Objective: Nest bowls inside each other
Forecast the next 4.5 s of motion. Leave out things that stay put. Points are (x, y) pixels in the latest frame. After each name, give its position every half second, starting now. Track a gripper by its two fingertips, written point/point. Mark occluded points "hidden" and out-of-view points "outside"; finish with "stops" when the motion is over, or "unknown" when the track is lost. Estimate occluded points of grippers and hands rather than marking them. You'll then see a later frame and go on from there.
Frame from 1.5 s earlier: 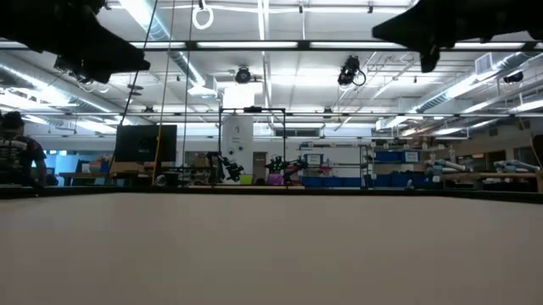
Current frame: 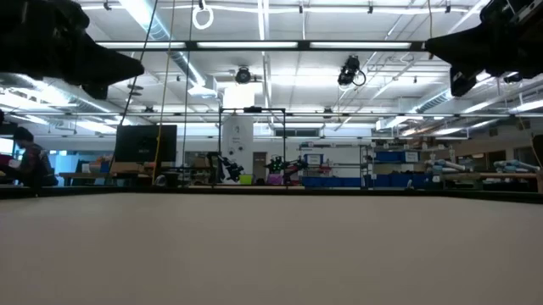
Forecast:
robot's left gripper: (143, 69)/(140, 65) (142, 74)/(141, 71) (141, 61)/(139, 58) (136, 56)/(132, 53) (135, 64)/(131, 60) stops
robot's right gripper: (426, 46)/(426, 46) (432, 58)/(432, 58) (447, 58)/(447, 58) (456, 41)/(455, 42) stops

